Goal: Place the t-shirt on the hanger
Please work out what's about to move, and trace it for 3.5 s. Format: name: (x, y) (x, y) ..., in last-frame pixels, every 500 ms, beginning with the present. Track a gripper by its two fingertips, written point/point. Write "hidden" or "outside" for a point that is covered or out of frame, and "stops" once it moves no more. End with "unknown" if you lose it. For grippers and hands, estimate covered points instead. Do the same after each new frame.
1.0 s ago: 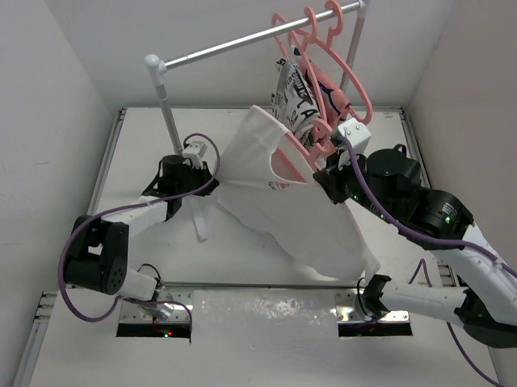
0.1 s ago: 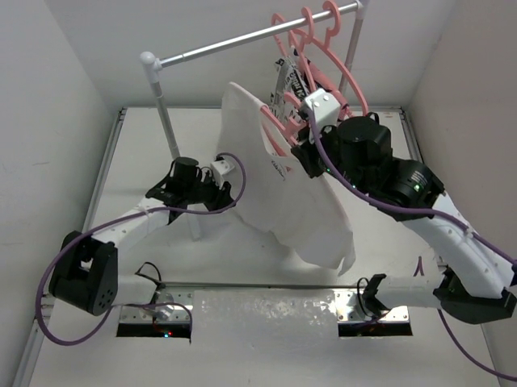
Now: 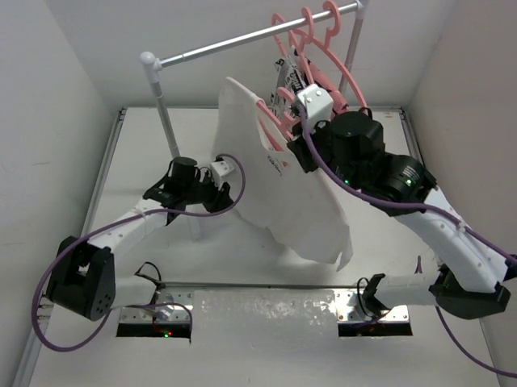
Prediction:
white t-shirt: (282, 178) (269, 147) (267, 122) (263, 119) (260, 120) (261, 130) stops
pink plastic hanger: (286, 137) (273, 96) (268, 70) (266, 68) (263, 67) (264, 72) stops
robot's left gripper: (230, 198)/(234, 203) (222, 186)/(227, 193) (216, 190)/(221, 197) (214, 193)/(219, 200) (213, 197)/(218, 203) (215, 201)/(220, 208) (208, 209)/(214, 215) (204, 206)/(211, 211)
robot's right gripper: (291, 141)/(292, 140) (278, 101)/(280, 100) (274, 78)/(275, 78) (266, 71)/(267, 71) (264, 76)/(267, 75) (265, 94)/(290, 83) (281, 200)/(302, 177) (332, 255)/(362, 248)

